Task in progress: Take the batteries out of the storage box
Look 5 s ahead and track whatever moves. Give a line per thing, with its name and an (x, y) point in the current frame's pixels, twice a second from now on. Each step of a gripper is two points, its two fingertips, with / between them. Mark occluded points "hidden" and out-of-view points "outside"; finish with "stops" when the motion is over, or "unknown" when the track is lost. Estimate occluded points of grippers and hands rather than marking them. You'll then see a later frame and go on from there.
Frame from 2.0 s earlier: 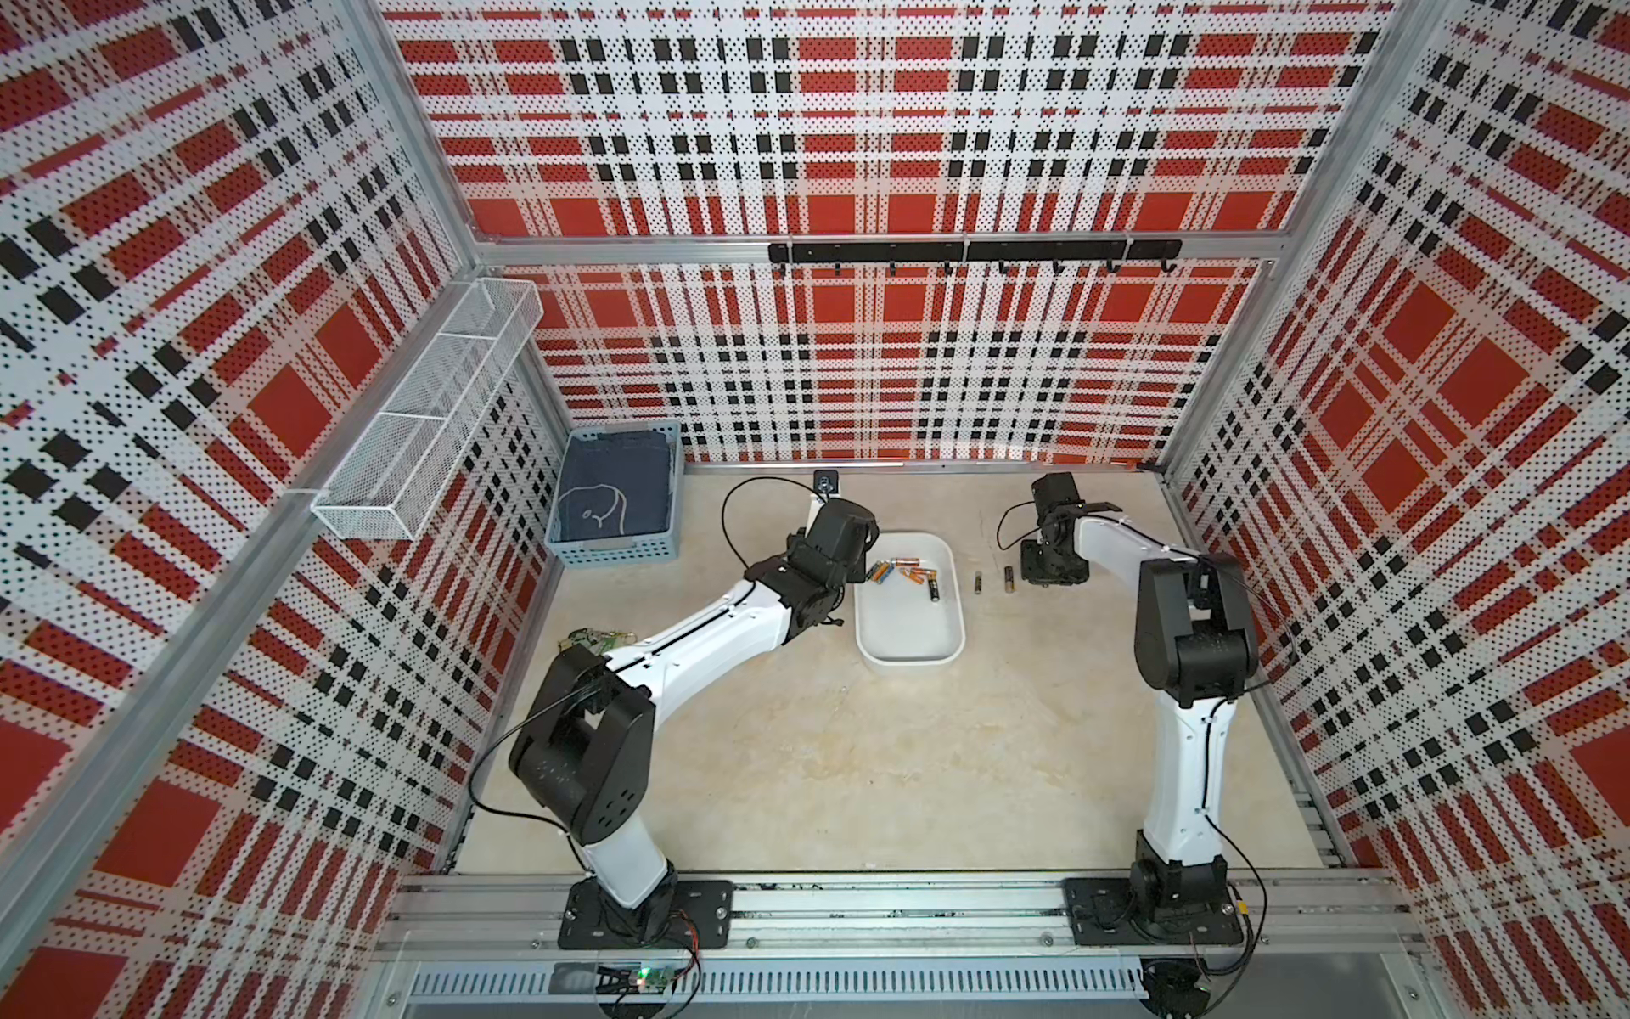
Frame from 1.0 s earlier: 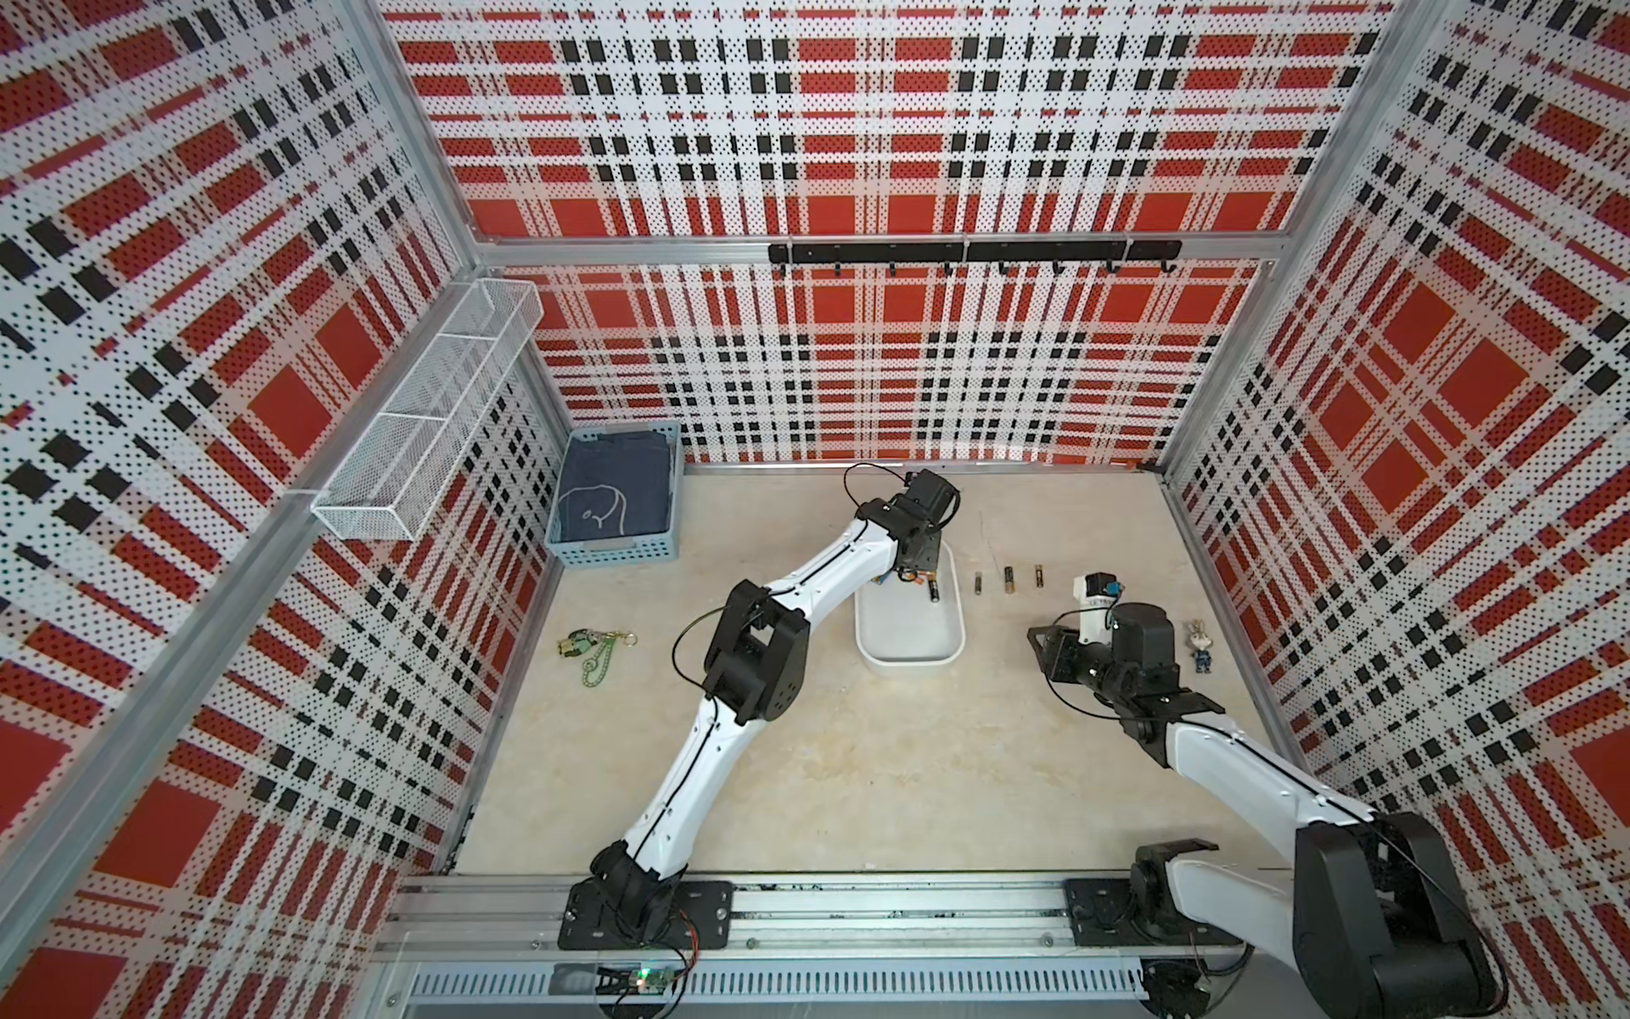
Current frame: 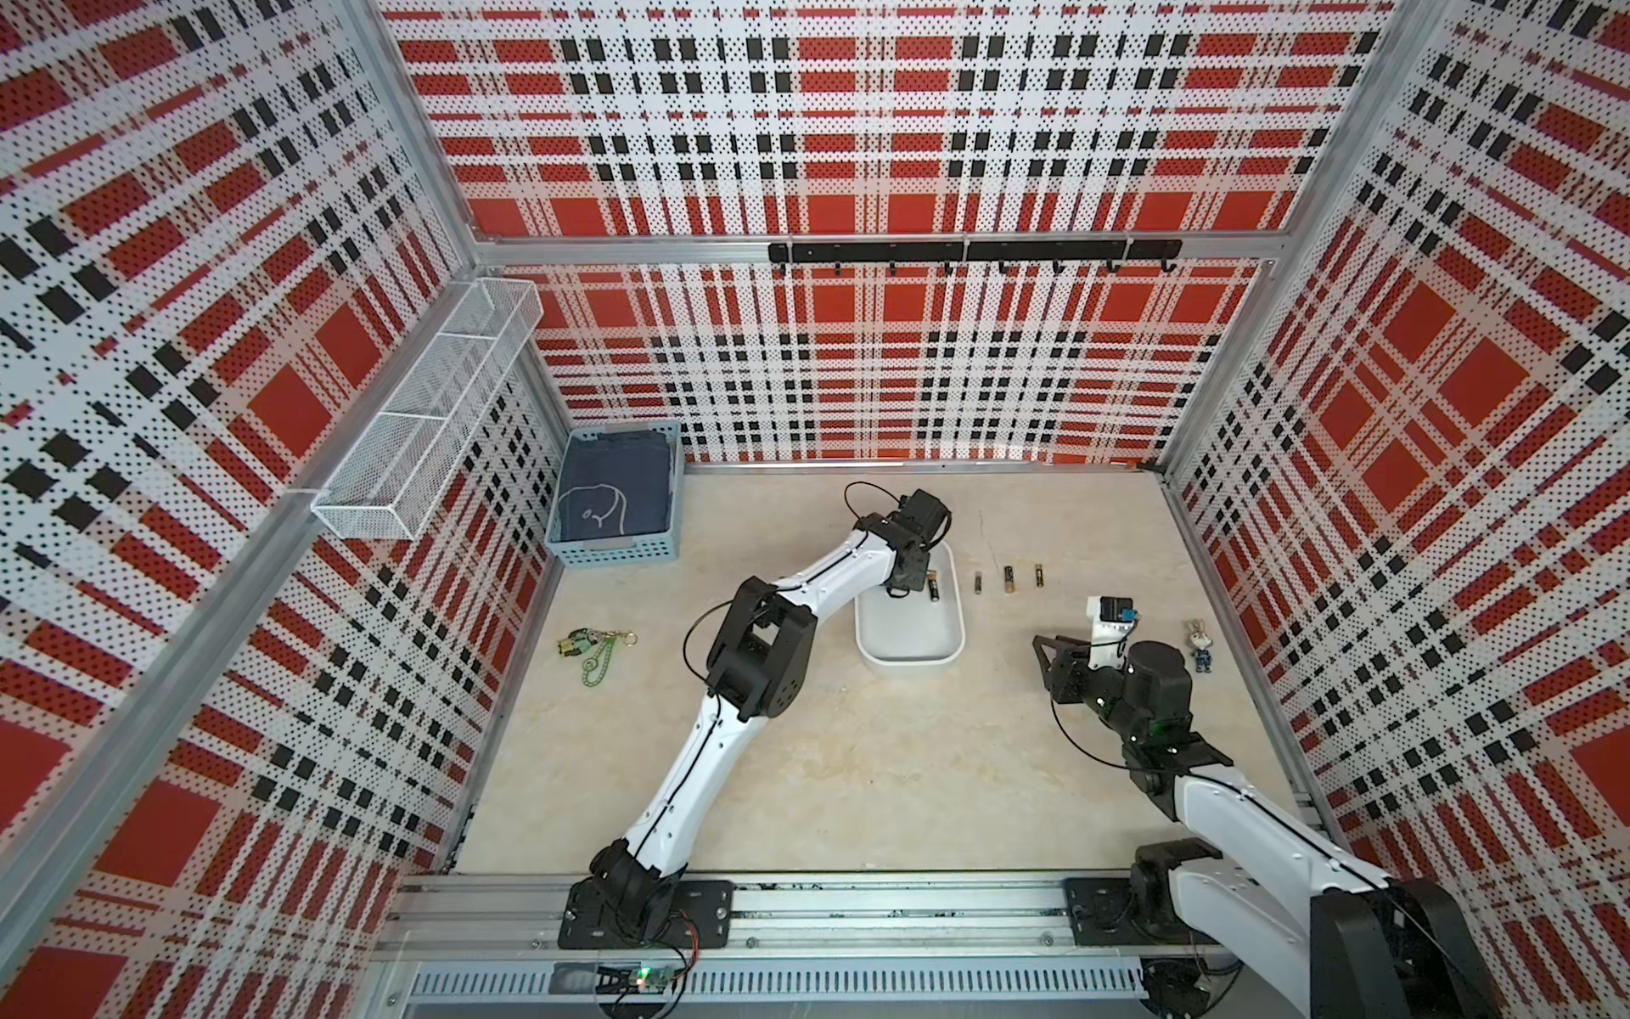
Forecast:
robot's left gripper: (890, 573)/(899, 575) (892, 574)/(899, 575) (871, 532)/(878, 532) (742, 596)/(749, 595) (747, 598)/(753, 597) (747, 595)/(753, 595) (747, 590)/(755, 589) (750, 585)/(764, 584) (737, 531)/(753, 528) (767, 546)/(785, 543) (804, 560)/(821, 559)
robot's right gripper: (1034, 641)/(1054, 642) (1039, 637)/(1061, 638) (988, 616)/(1011, 612) (893, 572)/(913, 567) (899, 571)/(918, 565) (904, 581)/(922, 575) (904, 578)/(922, 572) (906, 575)/(914, 573) (904, 577)/(910, 575) (929, 551)/(935, 550) (999, 629)/(1006, 629)

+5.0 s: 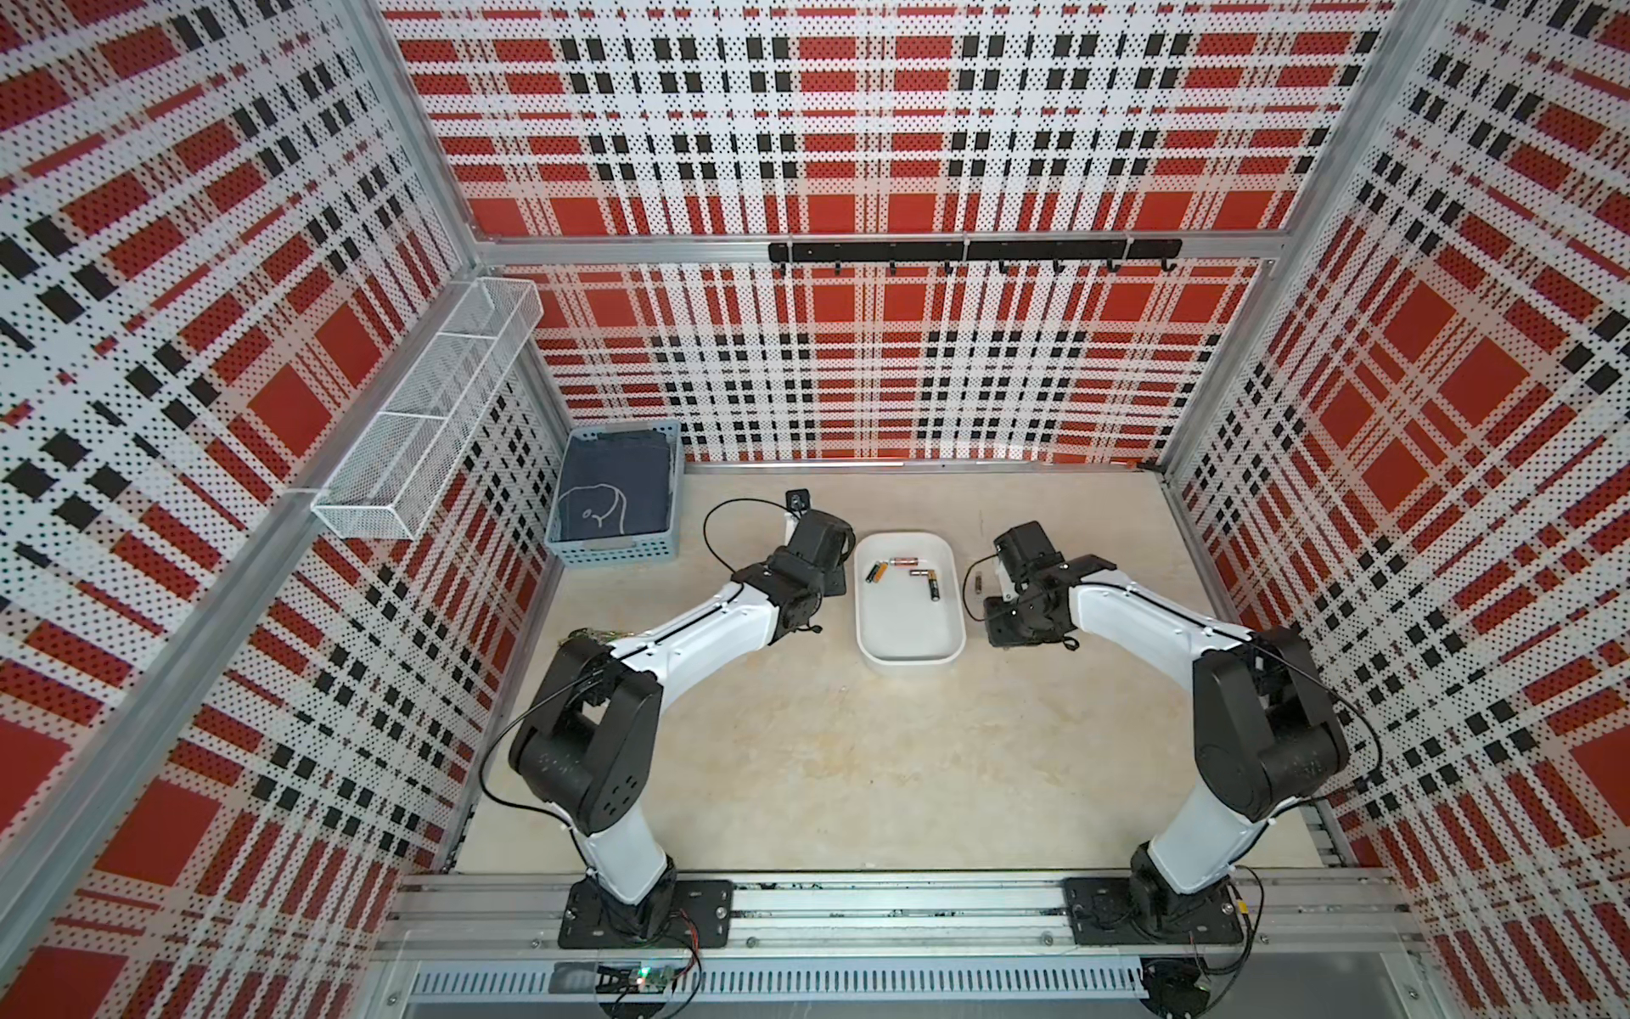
robot's left gripper: (805, 562)/(822, 560) (808, 565)/(826, 564) (840, 547)/(861, 547) (902, 542)/(917, 543) (886, 573)/(901, 576) (876, 573)/(890, 575) (882, 576)/(888, 577) (884, 574)/(891, 576) (847, 557)/(854, 557) (793, 662)/(800, 661) (807, 660)/(814, 660)
robot's right gripper: (998, 634)/(1005, 634) (984, 638)/(991, 637) (981, 636)/(995, 636) (1007, 602)/(1037, 603) (996, 674)/(1023, 671) (994, 663)/(1020, 657) (1000, 657)/(1027, 652) (1006, 656)/(1035, 651) (1003, 659)/(1033, 654) (927, 559)/(957, 556) (923, 572)/(950, 569)

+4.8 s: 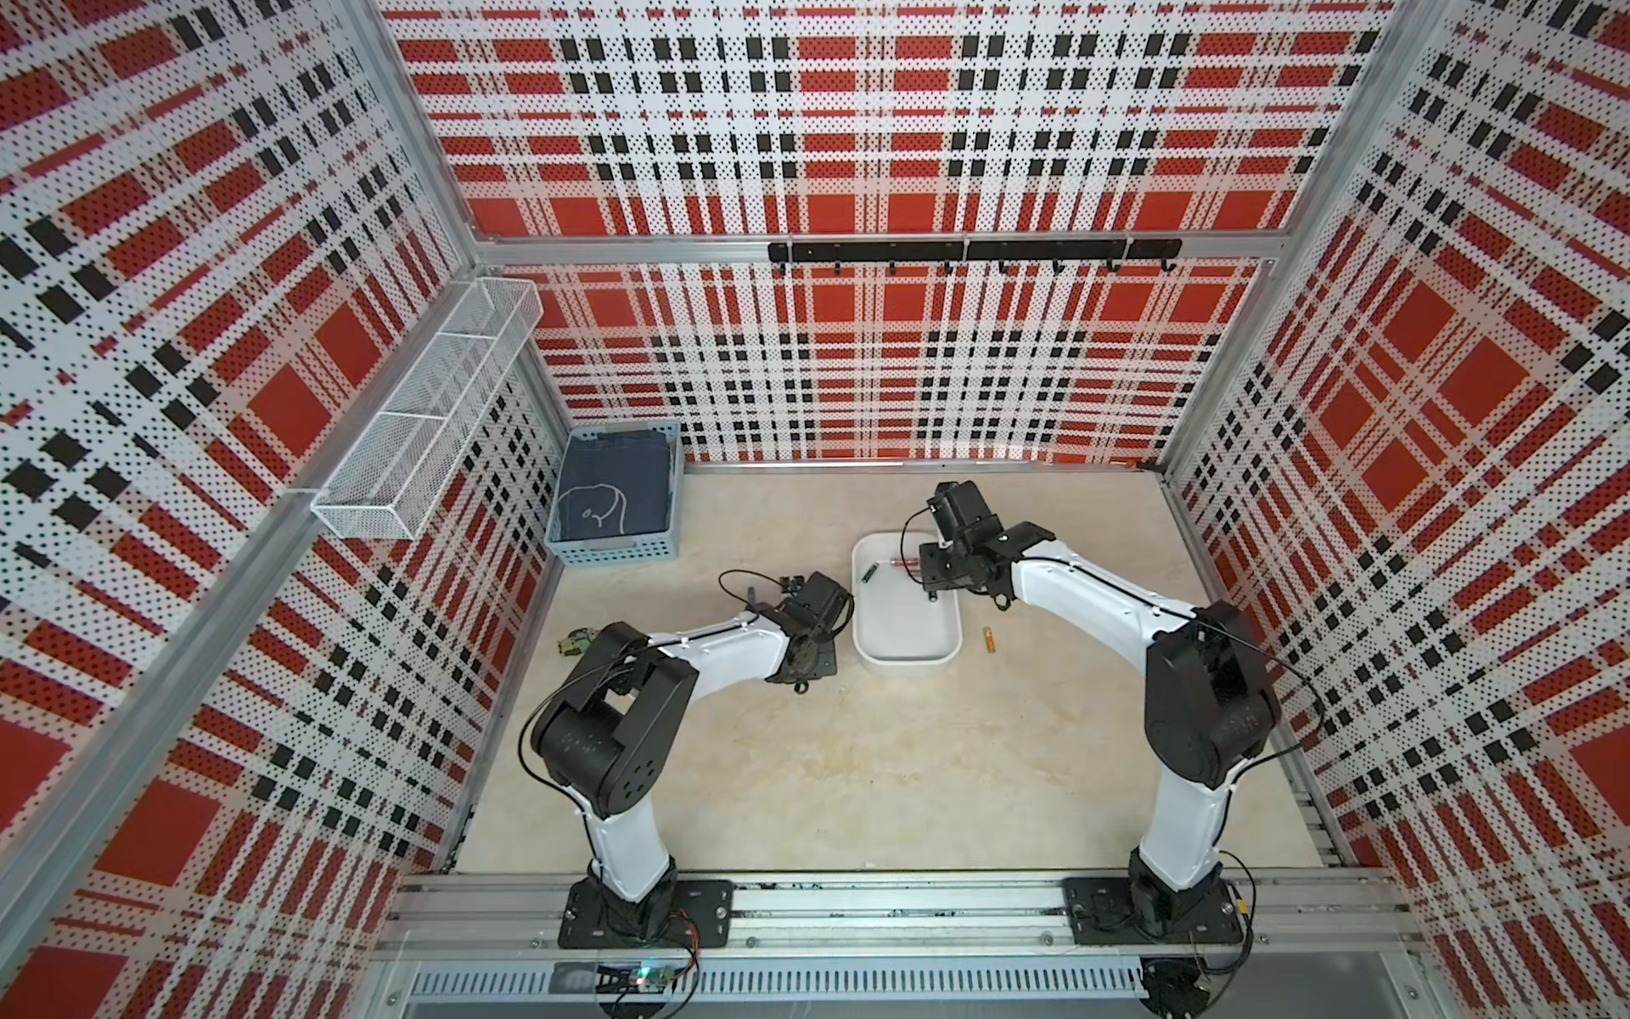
robot's left gripper: (803, 664)/(810, 663) (802, 659)/(817, 658) (799, 648)/(820, 647) (794, 642)/(815, 641) (796, 639)/(817, 638) (793, 637)/(814, 636) (791, 636)/(811, 635) (787, 604)/(806, 602) (817, 566)/(841, 564) (838, 581)/(865, 580) (825, 584)/(856, 582)
robot's right gripper: (924, 568)/(951, 565) (917, 577)/(943, 574) (907, 590)/(932, 586) (912, 590)/(938, 587) (913, 577)/(940, 575) (922, 593)/(947, 592) (916, 590)/(927, 591) (914, 588)/(922, 589) (993, 558)/(1002, 559) (1019, 633)/(1027, 632) (1019, 637)/(1028, 637)

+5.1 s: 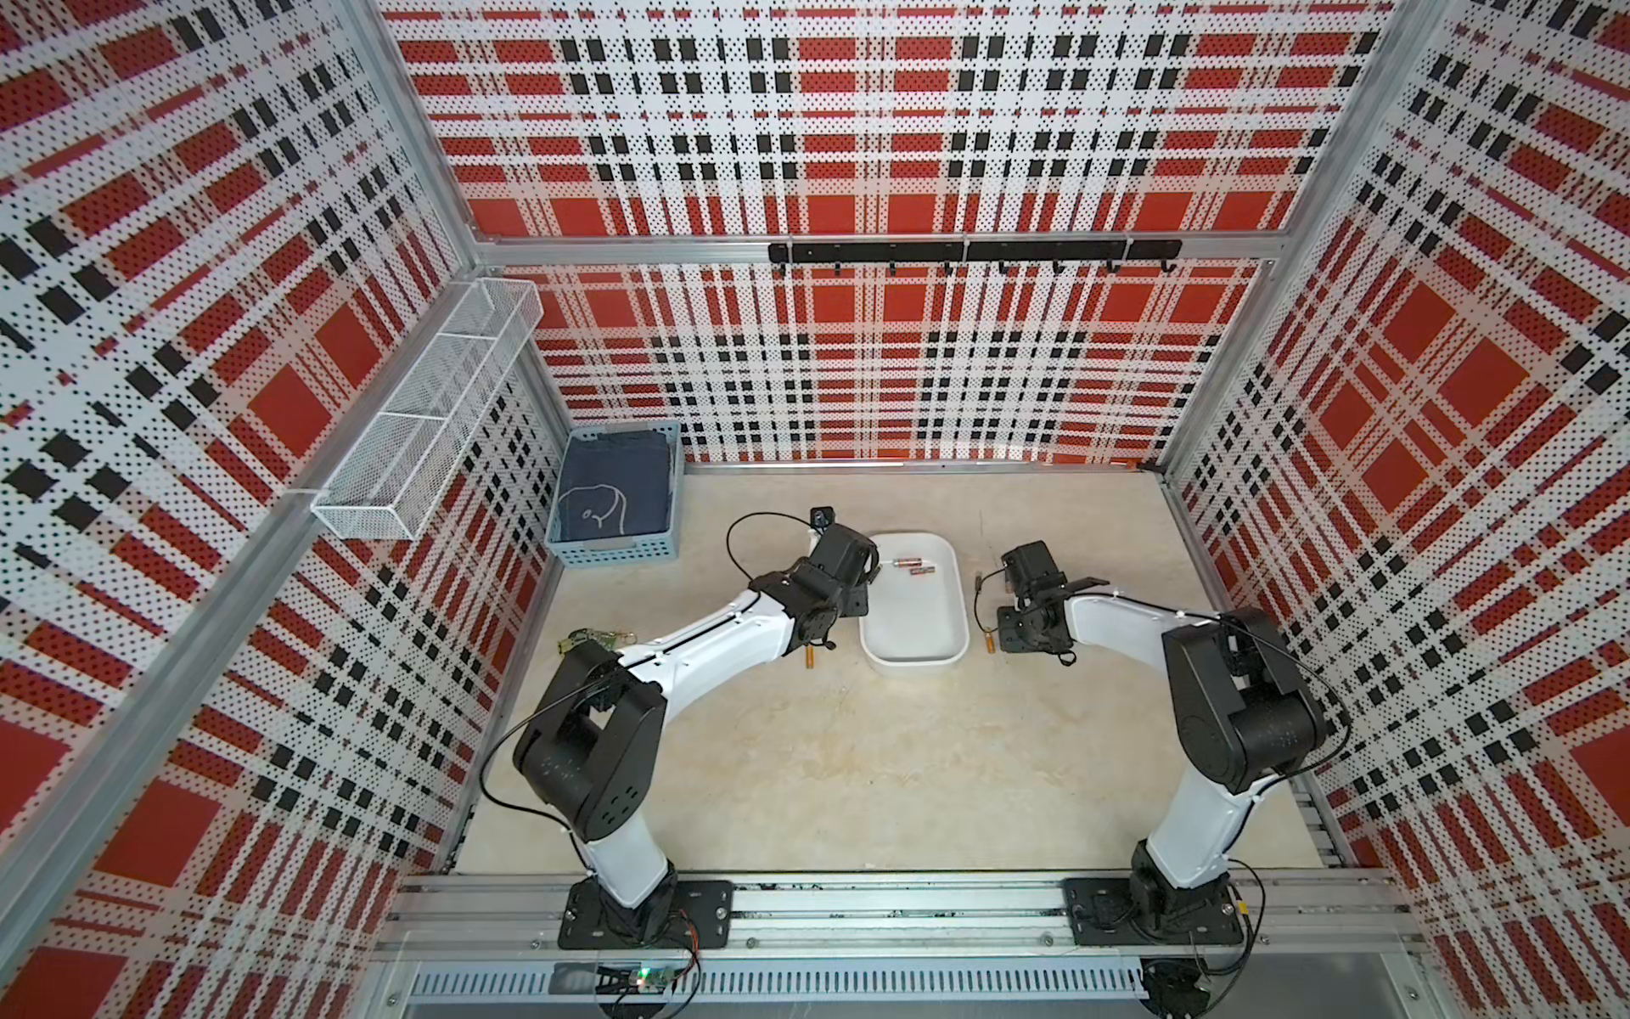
robot's left gripper: (824, 585)/(855, 583) (820, 573)/(850, 572) (867, 530)/(890, 531) (877, 552)/(898, 557) (870, 568)/(891, 574) (874, 574)/(890, 578) (872, 563)/(890, 568) (858, 569)/(877, 574) (863, 572)/(873, 575) stops
robot's right gripper: (1019, 636)/(1028, 636) (1020, 638)/(1040, 638) (1033, 594)/(1065, 597) (1038, 663)/(1075, 662) (1040, 666)/(1076, 665) (1042, 664)/(1079, 663) (1042, 664)/(1080, 664) (1045, 663)/(1083, 663) stops

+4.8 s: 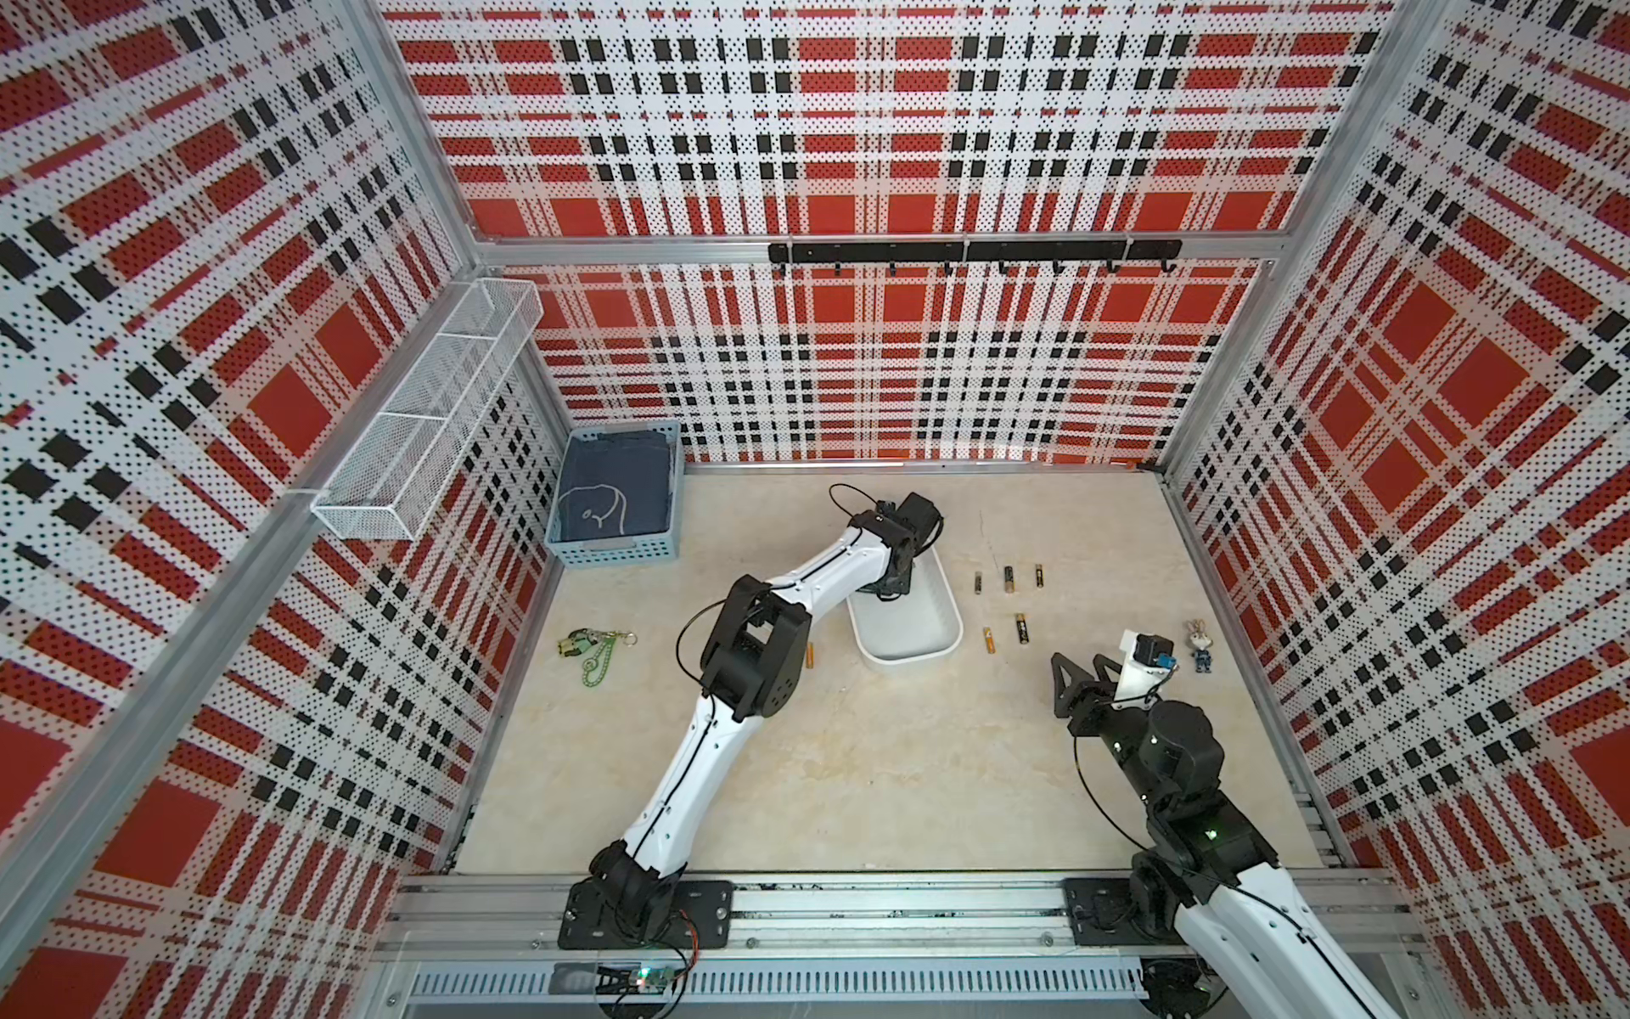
robot's left gripper: (867, 581)/(875, 582) (870, 570)/(876, 571) (790, 556)/(797, 555) (768, 635)/(774, 634) (773, 648)/(780, 647) (773, 649)/(783, 648) (778, 658)/(785, 657) (774, 664)/(790, 662) (758, 657)/(777, 655) (740, 617)/(760, 612) (760, 615)/(787, 612)
robot's right gripper: (1054, 658)/(1093, 660) (1049, 660)/(1089, 662) (934, 549)/(965, 540) (877, 538)/(898, 521) (896, 550)/(909, 528) (903, 571)/(911, 549) (905, 571)/(911, 552) (907, 575)/(911, 562) (903, 574)/(905, 569) (900, 567)/(904, 563) (951, 535)/(957, 534)

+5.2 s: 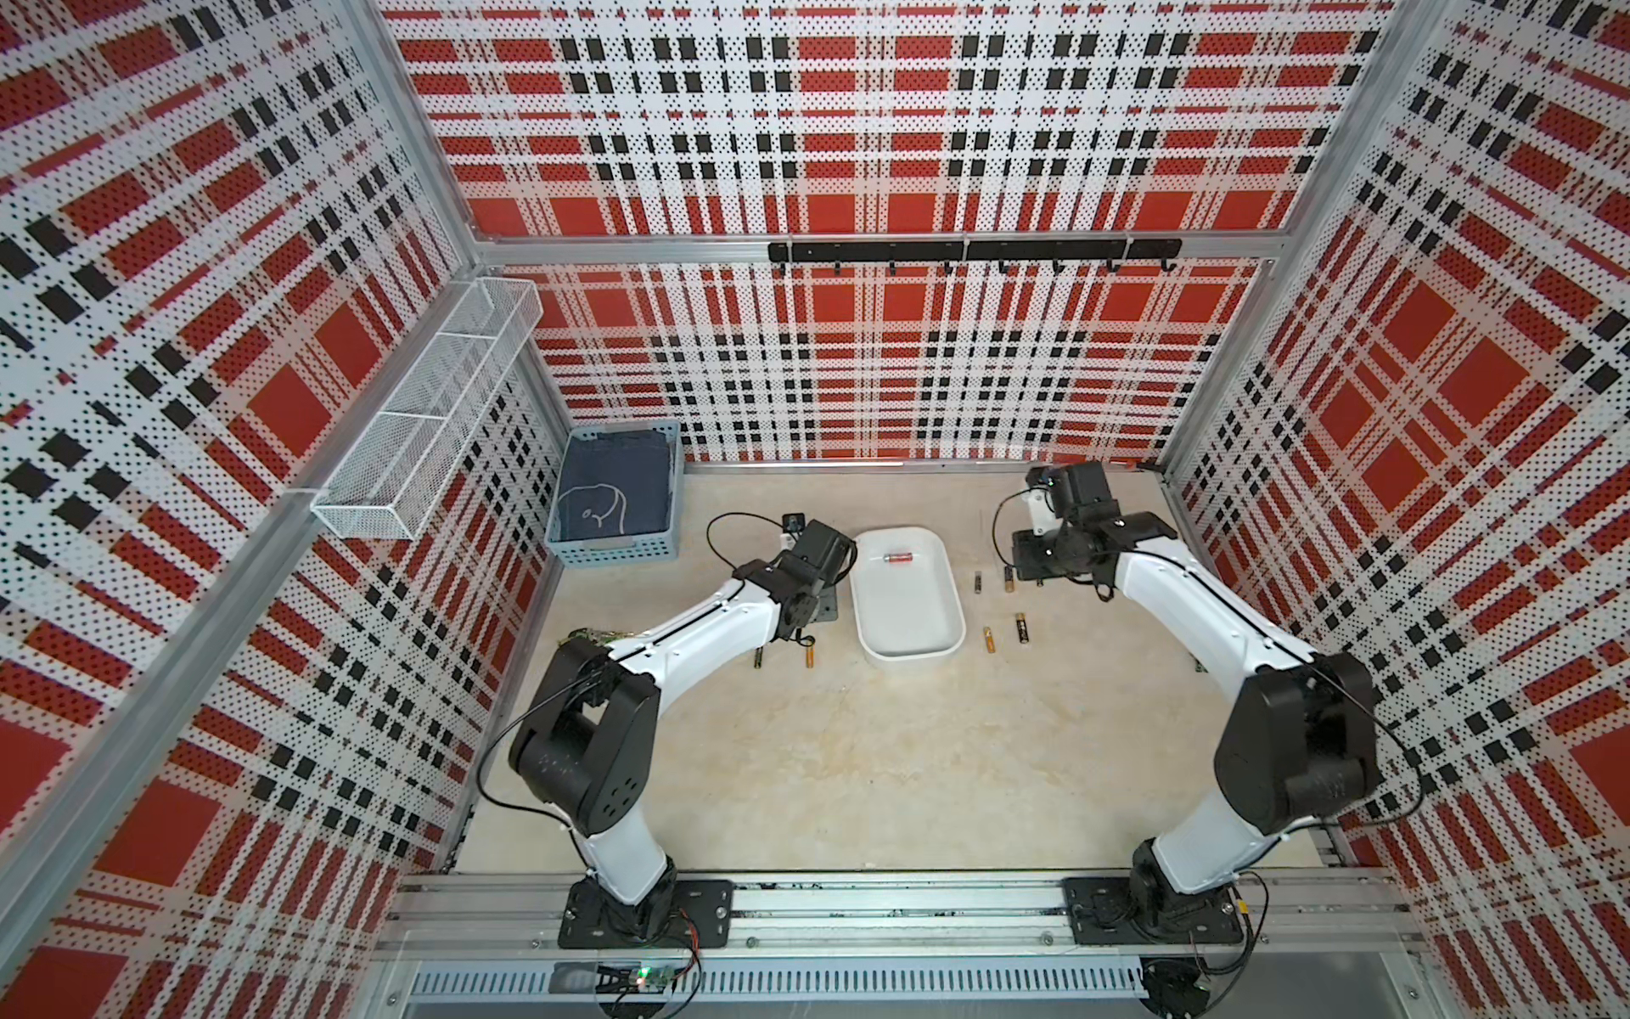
red-orange battery: hidden (1090, 670) (1082, 685) hidden (1082, 685) (1082, 685) (1065, 695) (1063, 689) (1059, 660) (1054, 624) (1052, 622)
robot's left gripper: (788, 599)/(815, 597) (834, 593)/(860, 594) (834, 592)/(860, 593) (835, 594)/(861, 594) (835, 594)/(861, 594) (836, 594)/(861, 595) (837, 598)/(862, 599) (835, 597)/(860, 598) (826, 589)/(852, 590) (826, 577)/(851, 577) (845, 516)/(871, 520)
robot's right gripper: (1014, 558)/(1020, 558) (1060, 639)/(1062, 639) (1070, 651)/(1104, 656) (1064, 674)/(1109, 680) (1067, 676)/(1082, 677) (1060, 681)/(1087, 684) (1053, 693)/(1069, 694) (1058, 687)/(1065, 688) (1066, 649)/(1073, 649) (1052, 618)/(1059, 619) (1047, 612)/(1065, 614)

